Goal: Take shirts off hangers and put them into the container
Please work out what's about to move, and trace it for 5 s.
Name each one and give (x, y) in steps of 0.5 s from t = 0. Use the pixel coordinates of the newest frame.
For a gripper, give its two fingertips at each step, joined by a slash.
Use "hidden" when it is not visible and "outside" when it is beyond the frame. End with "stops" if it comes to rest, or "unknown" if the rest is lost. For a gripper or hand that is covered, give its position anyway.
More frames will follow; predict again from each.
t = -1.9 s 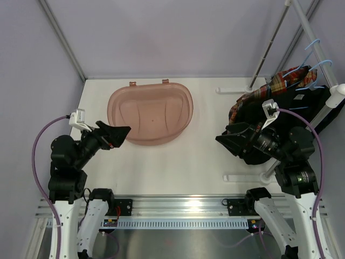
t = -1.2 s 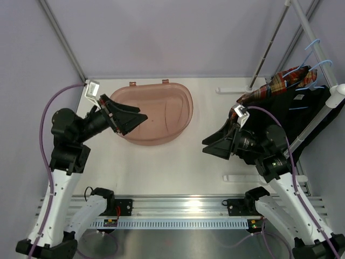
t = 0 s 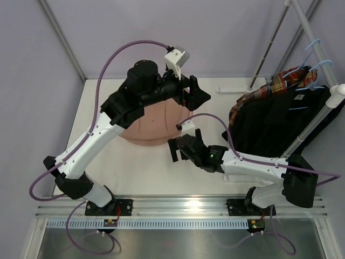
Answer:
red plaid shirt: (270, 100) (270, 100) (270, 100) (270, 100) (270, 99) (273, 102) (276, 105) (266, 101) (249, 95) (209, 96) (192, 109)
light blue wire hanger: (296, 79) (296, 79) (296, 79) (296, 78) (296, 78) (300, 80) (306, 83) (291, 76) (265, 66) (214, 65) (196, 79)
black shirt: (280, 124) (280, 124) (280, 124) (280, 124) (280, 124) (281, 124) (282, 126) (281, 125) (278, 123) (272, 125) (268, 127)
robot's left gripper: (192, 82)/(209, 95) (204, 69)/(220, 82) (228, 79)/(239, 92) (241, 77)/(250, 91) (247, 87)/(254, 98) (257, 92)/(258, 93) (262, 88)/(262, 88) (263, 83)/(263, 83) (233, 69)/(233, 69) (180, 70)/(180, 70) (153, 93)/(153, 93)
robot's right gripper: (173, 150)/(191, 143) (185, 149)/(203, 143) (185, 156)/(203, 150) (187, 157)/(204, 151) (188, 157)/(205, 151) (187, 158)/(205, 152) (186, 161)/(203, 155) (185, 161)/(202, 154) (183, 162)/(199, 155) (181, 154)/(198, 147) (172, 121)/(190, 113)

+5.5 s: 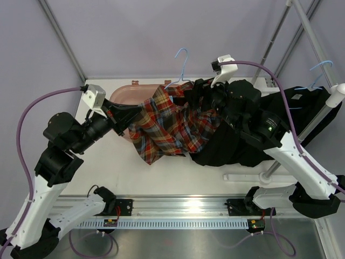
red plaid shirt: (176, 122) (176, 131) (176, 130) (178, 131) (184, 131) (186, 132) (184, 133) (185, 132) (184, 130) (183, 129) (187, 133)
light blue wire hanger: (179, 93) (179, 101) (180, 101) (180, 104) (184, 104) (185, 104) (185, 104) (185, 103) (197, 95) (207, 91) (205, 97)
robot's left gripper: (141, 106)/(141, 107) (142, 114)/(142, 114) (141, 116)/(141, 116) (141, 118)/(142, 120) (138, 126)/(144, 132) (143, 135)/(149, 142) (138, 134)/(144, 142) (146, 135)/(151, 140) (142, 140)/(142, 140) (126, 142)/(126, 142) (144, 143)/(145, 143)
robot's right gripper: (184, 92)/(200, 86) (171, 88)/(184, 83) (179, 81)/(189, 77) (183, 78)/(183, 78) (188, 79)/(188, 79) (188, 71)/(188, 71) (188, 72)/(188, 72) (189, 71)/(189, 71) (201, 64)/(201, 64) (219, 67)/(219, 67) (214, 68)/(214, 68)

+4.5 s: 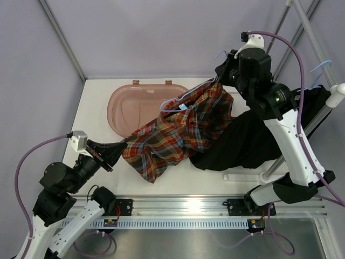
red plaid shirt: (183, 129) (187, 133) (185, 138) stops
light blue wire hanger: (208, 92) (204, 97) (198, 102) (194, 105) (190, 107) (188, 107) (189, 106) (198, 100) (219, 83) (251, 79) (277, 79)
robot's left gripper: (126, 142)/(126, 142) (146, 143)/(147, 144) (148, 137)/(152, 145) (157, 133)/(160, 140) (155, 128)/(160, 136) (154, 123)/(159, 131) (159, 129)/(160, 131) (159, 127)/(159, 127) (178, 108)/(178, 108) (218, 93)/(218, 93) (233, 93)/(234, 93)
robot's right gripper: (220, 68)/(220, 68) (213, 68)/(213, 68) (202, 75)/(202, 75) (186, 82)/(186, 82) (188, 82)/(188, 82) (191, 82)/(191, 82) (190, 77)/(190, 77) (190, 84)/(202, 82) (200, 130)/(200, 130) (188, 151)/(188, 151) (190, 151)/(190, 151)

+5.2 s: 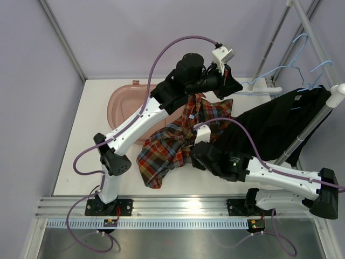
red plaid shirt: (185, 139) (185, 139) (185, 139) (185, 139) (185, 139) (185, 139) (185, 139) (185, 139) (185, 140) (181, 141) (172, 138)
light blue wire hanger: (282, 76) (291, 85) (304, 84) (309, 79) (302, 80) (298, 80) (296, 79) (296, 82) (299, 84) (298, 85) (294, 84)
robot's left gripper: (242, 87)/(242, 87) (247, 93)/(247, 93) (260, 93)/(261, 93) (264, 91)/(264, 91) (256, 93)/(256, 93) (247, 96)/(247, 96) (220, 82)/(233, 92) (142, 68)/(167, 73) (115, 111)/(136, 115) (122, 121)/(141, 126) (123, 130)/(136, 131)
robot's right gripper: (191, 153)/(191, 153) (194, 158)/(194, 158) (194, 160)/(194, 160) (192, 162)/(192, 162) (192, 161)/(192, 161) (192, 161)/(192, 161) (185, 164)/(192, 161) (162, 158)/(179, 148) (173, 151)/(190, 145) (180, 150)/(180, 150) (178, 127)/(178, 127)

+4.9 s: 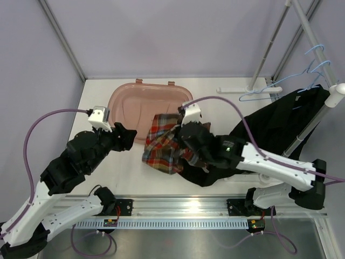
red plaid shirt: (174, 144) (164, 96) (158, 59) (158, 41) (158, 59) (156, 99) (155, 111) (158, 111) stops
robot's left gripper: (123, 129)/(136, 131) (117, 137)/(132, 138) (135, 147)/(147, 149) (143, 145)/(155, 147) (143, 144)/(154, 147) (133, 135)/(147, 141) (134, 129)/(145, 135) (127, 117)/(140, 126) (182, 97)/(191, 107) (232, 111)/(241, 124) (243, 104)/(253, 118)
robot's right gripper: (177, 131)/(178, 131) (174, 50)/(174, 50) (143, 25)/(143, 25) outside (148, 8)/(148, 8) (158, 79)/(158, 79) (150, 118)/(156, 117) (155, 123)/(173, 115) (184, 171)/(184, 171) (181, 177)/(181, 177) (177, 180)/(177, 180)

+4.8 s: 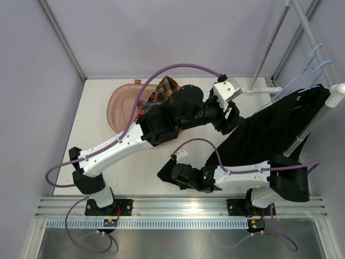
light blue wire hanger: (299, 85) (301, 85) (304, 85) (304, 83) (301, 77) (280, 88) (278, 93) (283, 91) (280, 90) (286, 92) (288, 86)
black shirt: (260, 140) (261, 139) (264, 139) (268, 141) (261, 142) (244, 142) (236, 148) (234, 153) (231, 154) (214, 153) (205, 154)
light blue wire hanger: (302, 97) (302, 97) (305, 100) (311, 106) (298, 109) (267, 117) (258, 131) (254, 142) (241, 148) (210, 135) (197, 133)
white clothes rack: (289, 89) (289, 89) (290, 89) (290, 89) (289, 89) (277, 90) (272, 92) (274, 93) (274, 93) (279, 94) (279, 94)
robot's left gripper: (235, 105)/(245, 119) (247, 108)/(256, 121) (257, 118)/(257, 119) (267, 114)/(267, 115) (264, 112)/(264, 112) (227, 110)/(227, 110) (219, 124)/(219, 124) (234, 127)/(234, 127) (204, 142)/(204, 142) (172, 140)/(172, 140) (161, 143)/(161, 143)
robot's right gripper: (179, 180)/(179, 180) (178, 181)/(178, 181) (179, 182)/(179, 182) (179, 183)/(179, 183) (178, 184)/(178, 184) (178, 191)/(189, 183) (194, 172)/(209, 166) (205, 169)/(219, 164) (207, 163)/(222, 159) (226, 152)/(226, 152) (230, 141)/(230, 141)

